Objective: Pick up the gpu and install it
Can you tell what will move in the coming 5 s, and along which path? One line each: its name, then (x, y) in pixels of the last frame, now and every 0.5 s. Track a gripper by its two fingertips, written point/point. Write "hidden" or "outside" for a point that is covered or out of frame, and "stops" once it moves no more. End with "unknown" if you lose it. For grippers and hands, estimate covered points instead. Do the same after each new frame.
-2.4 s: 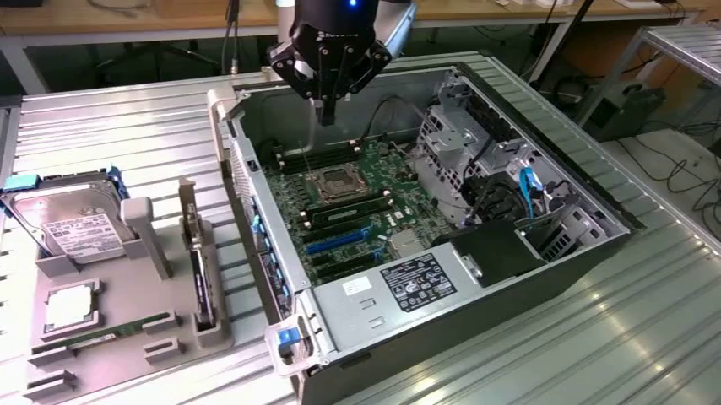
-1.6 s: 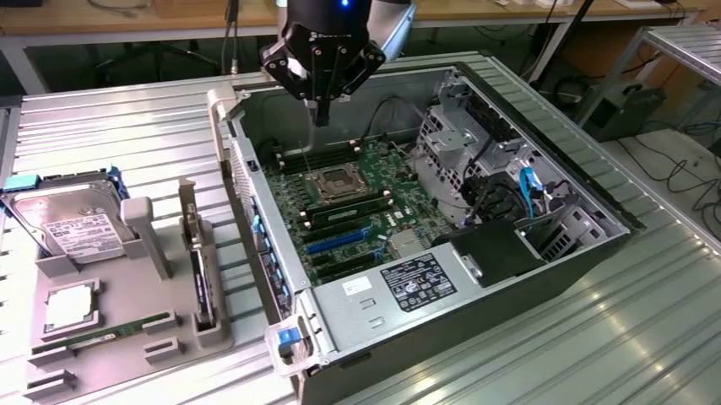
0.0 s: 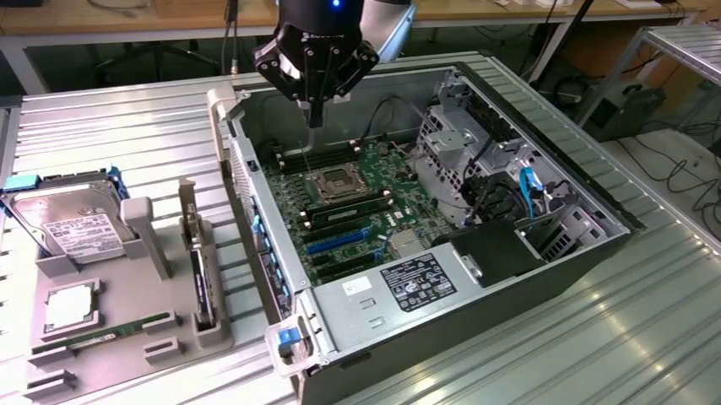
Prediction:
gripper: (315, 122)/(314, 122) (314, 122)/(314, 122) (313, 122)/(312, 122) (311, 123)/(311, 123) (310, 123)/(309, 123) (308, 123)/(307, 123) (306, 124)/(305, 124) (304, 124)/(303, 124) stops

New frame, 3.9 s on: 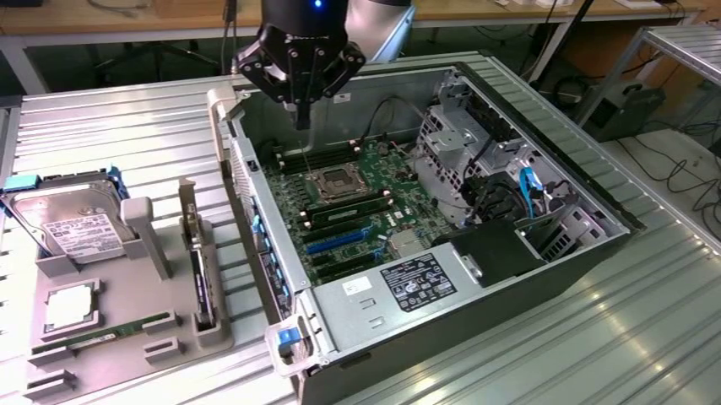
gripper: (302, 124)/(302, 124) (300, 125)/(300, 125) (299, 125)/(299, 125) (297, 125)/(297, 125) (295, 126)/(294, 126) (292, 126)/(292, 126) (289, 127)/(289, 127) (286, 127)/(286, 127) (284, 128)/(283, 128) stops

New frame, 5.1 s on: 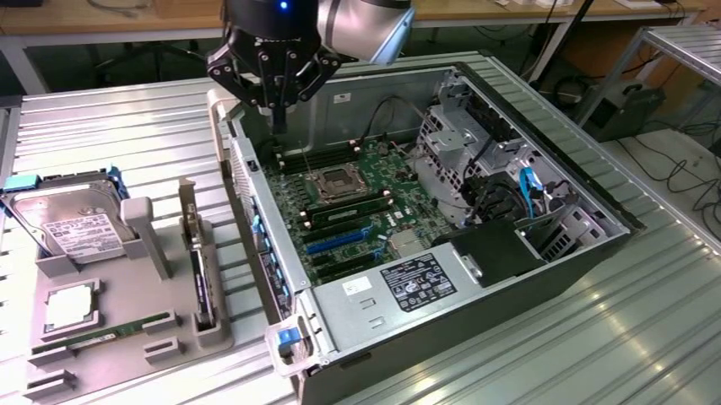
gripper: (279, 128)/(279, 128) (277, 129)/(276, 129) (275, 129)/(274, 129) (272, 130)/(271, 130) (269, 130)/(269, 130) (267, 131)/(266, 131) (264, 131)/(264, 131) (260, 132)/(260, 132) (257, 133)/(256, 133) stops

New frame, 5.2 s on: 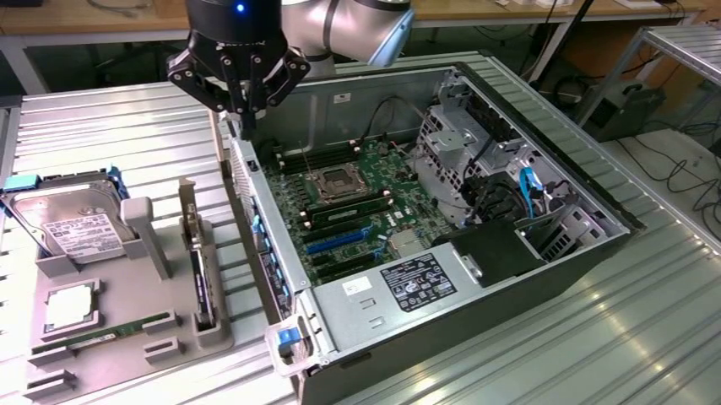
gripper: (251, 134)/(250, 134) (248, 134)/(247, 134) (245, 135)/(245, 135) (243, 135)/(242, 135) (240, 136)/(239, 136) (237, 137)/(237, 137) (235, 137)/(235, 137) (233, 138)/(232, 138) (230, 138)/(230, 138) stops

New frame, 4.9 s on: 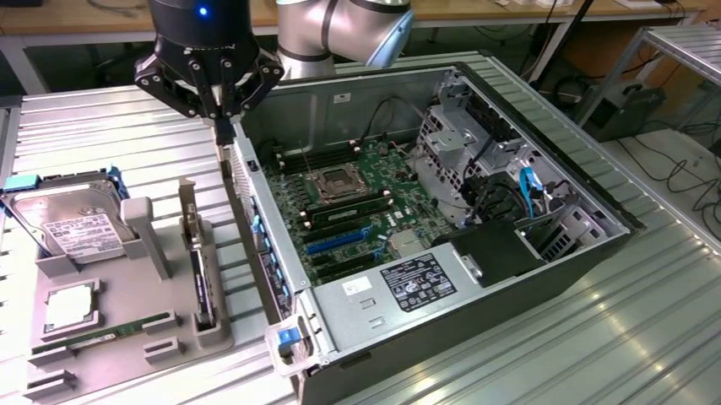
gripper: (227, 139)/(226, 139) (225, 139)/(225, 139) (224, 140)/(223, 140) (222, 140)/(221, 140) (220, 141)/(219, 141) (217, 141)/(216, 141) (213, 142)/(213, 142) (211, 142)/(210, 142) (206, 143)/(205, 143) stops

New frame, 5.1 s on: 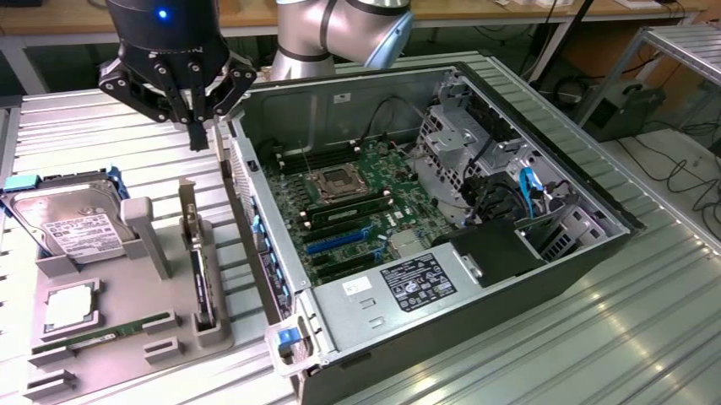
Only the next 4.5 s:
gripper: (201, 144)/(200, 144) (202, 146)/(201, 146) (202, 148)/(202, 148) (203, 150)/(202, 150) (203, 152)/(203, 152) (204, 153)/(203, 154) (204, 156)/(204, 156) (205, 157)/(204, 157) stops

